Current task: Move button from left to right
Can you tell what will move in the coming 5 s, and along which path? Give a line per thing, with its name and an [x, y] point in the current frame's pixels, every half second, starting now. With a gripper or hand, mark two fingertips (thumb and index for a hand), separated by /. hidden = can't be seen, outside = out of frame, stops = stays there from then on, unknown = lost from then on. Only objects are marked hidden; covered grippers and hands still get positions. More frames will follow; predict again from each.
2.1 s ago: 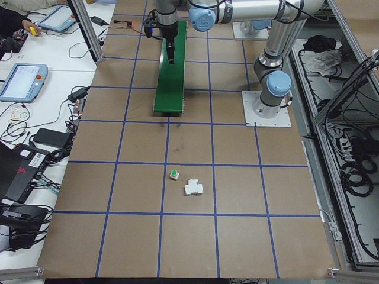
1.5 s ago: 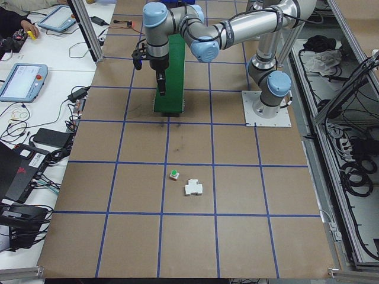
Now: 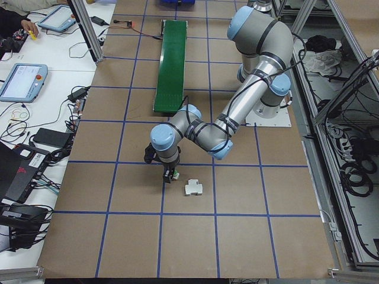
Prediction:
green push button with white base: [174, 175] hidden hidden hidden hidden hidden [157, 120] [161, 112] [165, 105] [167, 99] [167, 94]
human hand: [28, 33]/[36, 37] [28, 33]/[36, 37] [28, 33]/[36, 37] [27, 33]/[36, 37] [28, 33]/[36, 37] [29, 33]/[37, 37] [27, 30]/[35, 34] [21, 21]/[28, 26] [15, 12]/[21, 17] [16, 14]/[23, 19] [23, 23]/[30, 28]
robot's left gripper: [171, 179]/[177, 161] [170, 183]/[178, 166] [171, 184]/[179, 168] [178, 176]/[178, 176] [176, 175]/[176, 175] [167, 152]/[167, 152] [155, 114]/[155, 114] [158, 99]/[158, 99] [167, 102]/[167, 102] [167, 107]/[169, 98] [167, 105]/[168, 91]

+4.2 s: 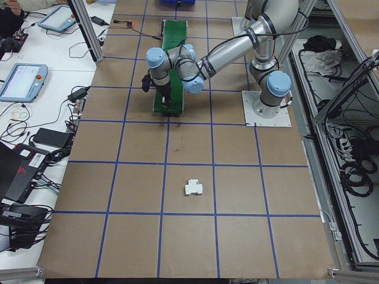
green push button with white base: [166, 102] [167, 97] [168, 92] [168, 86] [169, 78] hidden hidden hidden hidden hidden hidden
human hand: [12, 8]/[18, 14] [19, 17]/[26, 23] [26, 27]/[33, 31] [30, 33]/[38, 38] stops
robot's left gripper: [168, 103]/[168, 103] [167, 108]/[169, 95] [168, 99]/[169, 86] [179, 81]/[177, 68] [172, 69]/[171, 57] [174, 68]/[172, 57] [172, 64]/[170, 51] stops
robot's right gripper: [178, 5]/outside [178, 5]/outside [177, 4]/outside [177, 4]/outside [173, 2]/outside [170, 9]/[171, 3] [167, 24]/[170, 19] [167, 33]/[172, 28] [167, 39]/[174, 35] [168, 42]/[173, 39] [174, 41]/[174, 41]

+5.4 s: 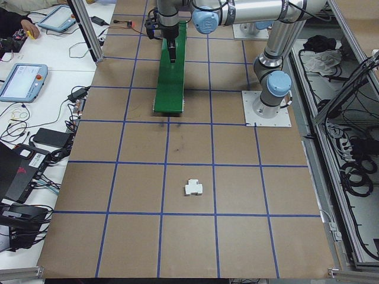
robot's right gripper: [173, 36]/[173, 36] [172, 14]/[172, 14] outside outside outside outside outside outside outside outside outside

